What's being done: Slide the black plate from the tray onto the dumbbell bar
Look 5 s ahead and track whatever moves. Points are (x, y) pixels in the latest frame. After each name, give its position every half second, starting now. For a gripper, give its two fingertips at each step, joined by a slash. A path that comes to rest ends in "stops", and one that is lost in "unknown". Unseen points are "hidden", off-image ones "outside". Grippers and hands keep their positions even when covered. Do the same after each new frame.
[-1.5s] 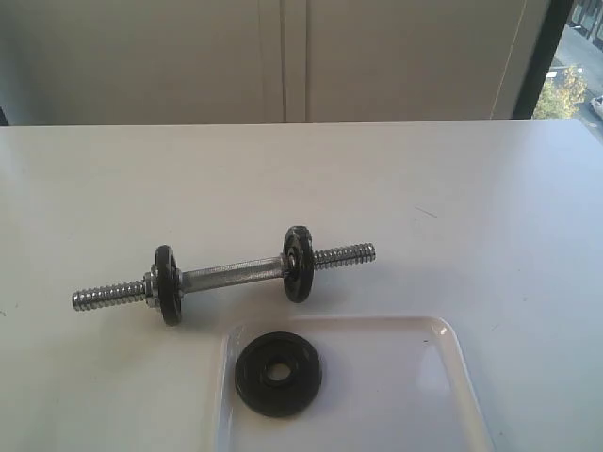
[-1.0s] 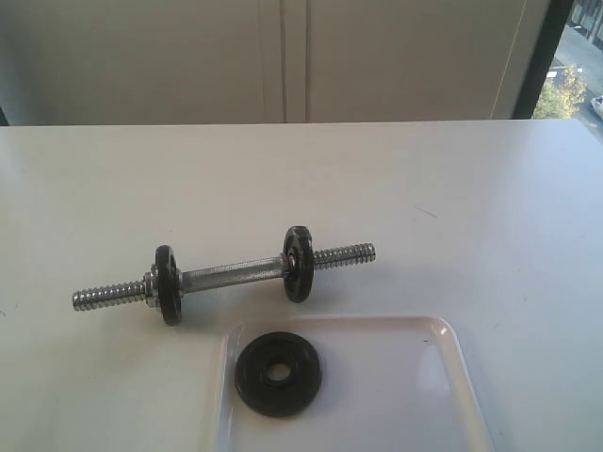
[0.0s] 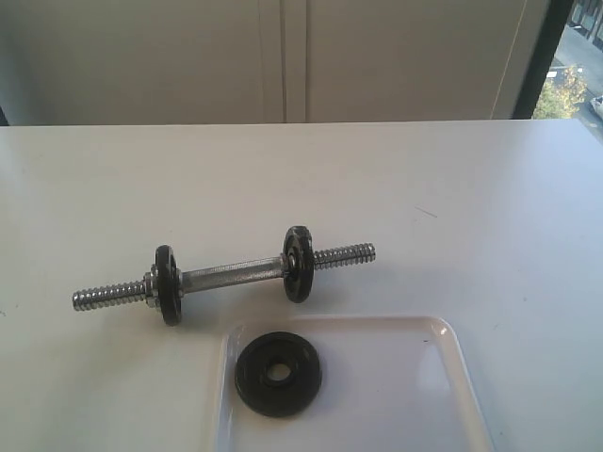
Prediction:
robot's left gripper: outside outside outside (214, 223)/(216, 226) (258, 230)/(272, 274) (261, 247)/(274, 292) (261, 256)/(275, 300) (262, 257)/(274, 298) (264, 269)/(272, 293) (258, 255)/(265, 280) (258, 256)/(264, 280)

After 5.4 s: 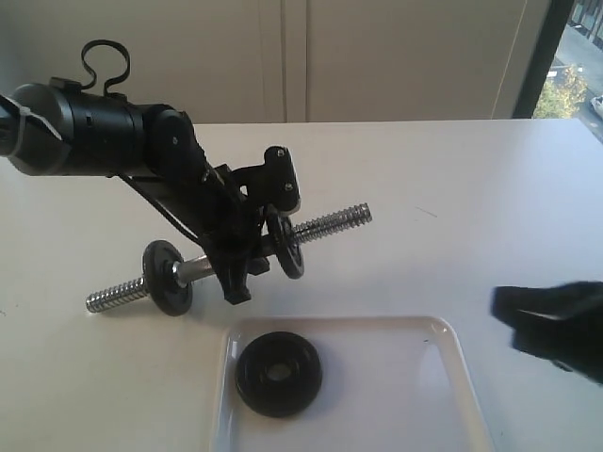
black weight plate: (278, 374) (278, 374) (278, 374) (278, 374) (280, 373) (285, 371) (320, 322) (363, 261) (388, 221) (377, 228) (369, 228)
robot's right gripper: (504, 307)/(504, 307) (298, 349)/(298, 349) (252, 402)/(312, 324) (241, 404)/(300, 329) (248, 416)/(302, 339) (256, 423)/(304, 352) (290, 366)/(344, 307) (338, 218)/(390, 217) (365, 186)/(389, 221) (348, 202)/(371, 238) (347, 188)/(371, 223)

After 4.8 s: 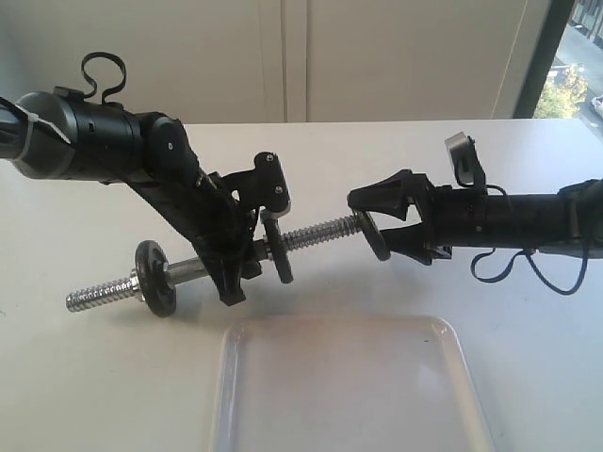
black weight plate: (371, 232) (366, 222) (363, 217) (367, 215) (369, 213) (366, 208) (363, 206) (360, 212) (342, 213) (314, 233) (308, 238)
chrome dumbbell bar with plates: (217, 264) (217, 262) (217, 262) (218, 259) (219, 257) (219, 256) (219, 256) (218, 255) (219, 253) (232, 257) (228, 260)
robot's left gripper: (254, 251)/(262, 274) (255, 250)/(263, 273) (254, 247)/(262, 270) (254, 244)/(263, 267) (254, 243)/(263, 266) (254, 242)/(262, 264) (255, 241)/(263, 264) (255, 241)/(264, 263) (252, 237)/(262, 260) (266, 238)/(276, 261) (267, 236)/(277, 258)
robot's right gripper: (347, 201)/(371, 237) (340, 187)/(364, 222) (337, 187)/(360, 222) (347, 184)/(370, 219) (343, 183)/(366, 218) (341, 179)/(365, 215) (340, 173)/(363, 209) (339, 182)/(361, 218) (313, 185)/(339, 221) (283, 204)/(312, 236) (281, 206)/(311, 241)

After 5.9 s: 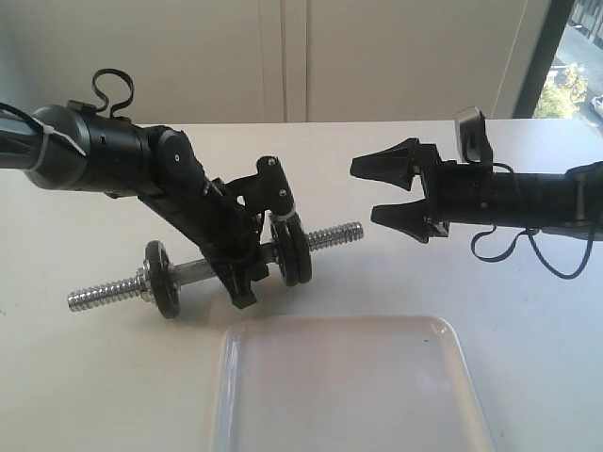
black weight plate: (299, 248) (299, 250) (298, 243) (297, 231) stops
robot's left gripper: (260, 251)/(270, 273) (260, 255)/(269, 277) (263, 215)/(281, 251) (261, 216)/(278, 254) (252, 182)/(271, 220) (177, 161)/(180, 163) outside outside outside stops
robot's right gripper: (350, 169)/(370, 214) (353, 168)/(373, 214) (353, 168)/(373, 214) (353, 168)/(372, 214) (353, 168)/(372, 214) (386, 124)/(388, 128) (556, 67)/(556, 67) (574, 81)/(574, 81) stops

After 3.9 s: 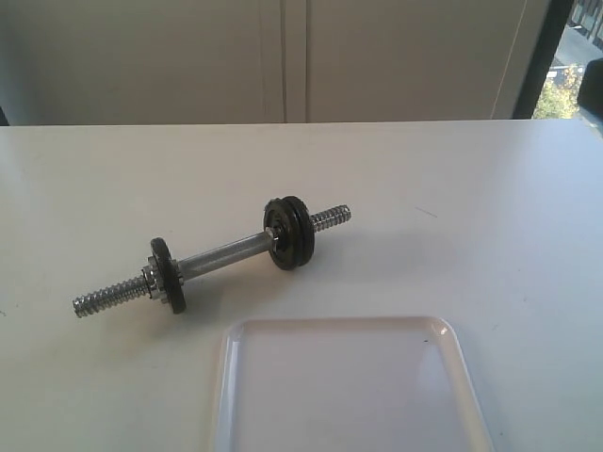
robot's right gripper: (574, 81)/(574, 81) (574, 81)/(575, 81) (575, 81)/(575, 81) (575, 81)/(575, 81) (575, 82)/(575, 82) (575, 82)/(575, 82) (575, 82)/(575, 82) (575, 82)/(575, 82) (575, 82)/(575, 82) (513, 118)/(513, 118) (468, 163)/(468, 163)

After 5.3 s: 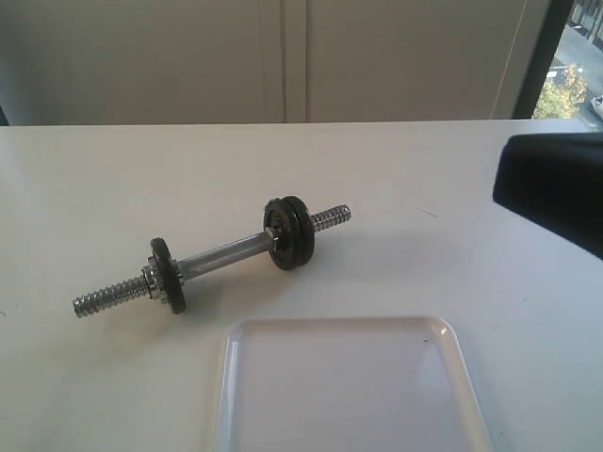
robot's right gripper: (483, 169)/(483, 169) outside outside outside (564, 397)/(564, 397) (541, 422)/(541, 422) outside outside stops

